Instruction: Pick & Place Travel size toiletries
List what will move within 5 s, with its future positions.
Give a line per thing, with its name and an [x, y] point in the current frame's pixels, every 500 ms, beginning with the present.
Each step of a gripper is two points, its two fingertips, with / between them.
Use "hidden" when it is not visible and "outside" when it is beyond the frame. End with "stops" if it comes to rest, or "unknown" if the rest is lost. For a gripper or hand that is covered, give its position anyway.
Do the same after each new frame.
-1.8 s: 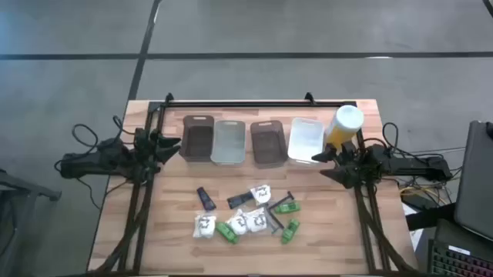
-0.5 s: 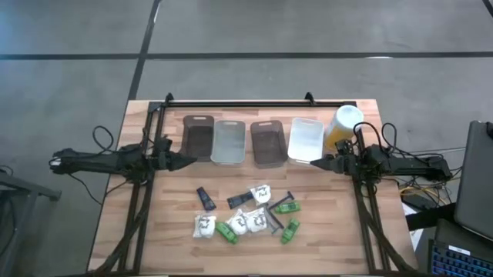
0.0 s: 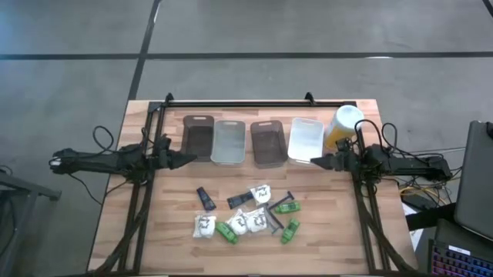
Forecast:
small green bottle: [287, 208] [287, 208] [287, 208] hidden hidden hidden hidden [314, 158] [311, 148] [305, 148] [303, 151]
robot's left gripper: [198, 157]/[196, 156] [198, 159]/[196, 159] [198, 169]/[196, 170] [197, 173]/[196, 175] [197, 174]/[196, 175] [197, 173]/[196, 175] [198, 172]/[196, 173] [198, 167]/[197, 168] stops
robot's right gripper: [318, 160]/[310, 161] [308, 186]/[310, 179] [296, 211]/[299, 194] [290, 222]/[287, 203] [289, 220]/[287, 204] [289, 217]/[289, 207] [287, 218]/[288, 212] [305, 191]/[310, 190] [307, 148]/[312, 149] [299, 148]/[308, 149] [291, 181]/[298, 169]

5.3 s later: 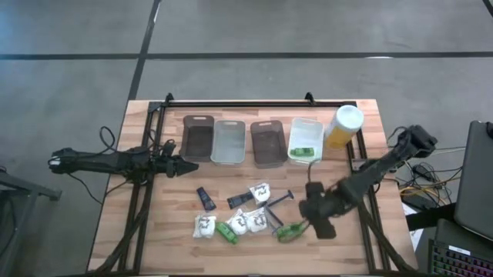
small green bottle: [289, 230] [289, 230] [289, 230] hidden hidden [312, 142] stops
robot's right gripper: [309, 224]/[306, 209] [299, 241]/[295, 225] [291, 243]/[287, 226] [295, 242]/[294, 234] [310, 209]/[315, 206] [307, 149]/[313, 150] [307, 141]/[316, 143] [293, 152]/[306, 150] [285, 202]/[289, 186] [287, 214]/[286, 200] [285, 213]/[282, 197]

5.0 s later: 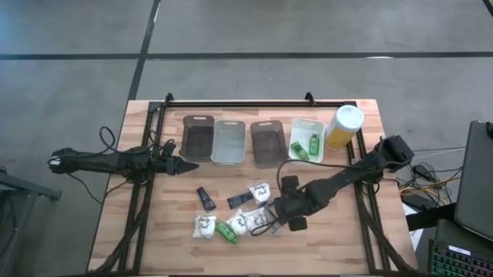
dark blue razor: [281, 199] hidden hidden hidden hidden hidden hidden [270, 147] stops
robot's right gripper: [285, 213]/[282, 197] [283, 209]/[280, 198] [281, 204]/[280, 201] [288, 197]/[289, 196] [271, 145]/[273, 145] [265, 144]/[269, 143] [260, 149]/[271, 144] [275, 198]/[283, 188] [273, 215]/[282, 206] [271, 216]/[278, 208] [272, 216]/[275, 212]

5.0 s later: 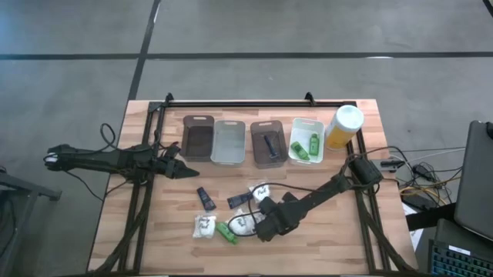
robot's left gripper: [200, 175]/[199, 175] [200, 175]/[199, 175] [200, 174]/[199, 174] [200, 175]/[199, 175] [200, 175]/[199, 175] [200, 175]/[199, 175] [200, 175]/[199, 175] [200, 175]/[199, 175] [200, 175]/[199, 175] [200, 177]/[199, 179] [198, 191]/[194, 200]
robot's right gripper: [272, 216]/[275, 212] [272, 212]/[273, 211] [270, 165]/[271, 164] [267, 143]/[269, 142] [268, 139]/[269, 138] [264, 144]/[270, 143] [260, 147]/[273, 142] [259, 147]/[274, 141] [258, 149]/[274, 142] [259, 191]/[272, 178] [265, 210]/[277, 195]

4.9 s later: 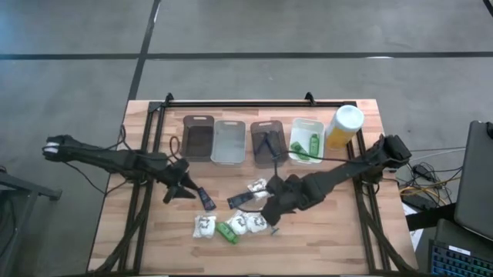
dark navy tube: [206, 199] [206, 199] [206, 198] [207, 197] [207, 197] [202, 168] [199, 143] [203, 137] [204, 144] stops
robot's left gripper: [198, 190]/[195, 197] [206, 187]/[200, 196] [212, 188]/[202, 198] [209, 190]/[200, 198] [205, 189]/[201, 194] [201, 180]/[203, 186] [196, 147]/[201, 148] [196, 140]/[204, 140] [205, 141]/[214, 144] [220, 171]/[226, 181] [238, 189]/[243, 201]
robot's right gripper: [265, 208]/[277, 194] [266, 211]/[277, 196] [266, 211]/[277, 197] [266, 211]/[277, 196] [267, 212]/[278, 196] [268, 199]/[283, 188] [267, 188]/[282, 179] [268, 187]/[284, 179] [269, 187]/[284, 177] [275, 188]/[289, 176] [283, 191]/[296, 177]

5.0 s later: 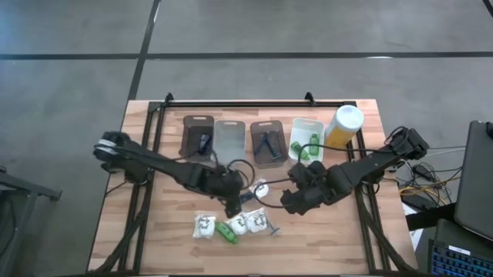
dark navy tube: [240, 199] hidden hidden hidden hidden hidden hidden [192, 135] stops
robot's left gripper: [238, 189]/[243, 201] [246, 190]/[250, 204] [245, 193]/[249, 206] [244, 198]/[245, 204] [234, 189]/[235, 191] [212, 145]/[214, 146] [200, 134]/[202, 134] [197, 133]/[206, 134] [206, 126]/[216, 129] [215, 151]/[222, 160] [210, 192]/[210, 206]
robot's right gripper: [283, 191]/[296, 177] [288, 189]/[302, 175] [288, 188]/[301, 174] [289, 192]/[303, 178] [290, 195]/[304, 181] [282, 196]/[296, 184] [282, 195]/[297, 183] [282, 195]/[297, 184] [282, 195]/[297, 183] [282, 193]/[298, 184] [283, 201]/[298, 192]

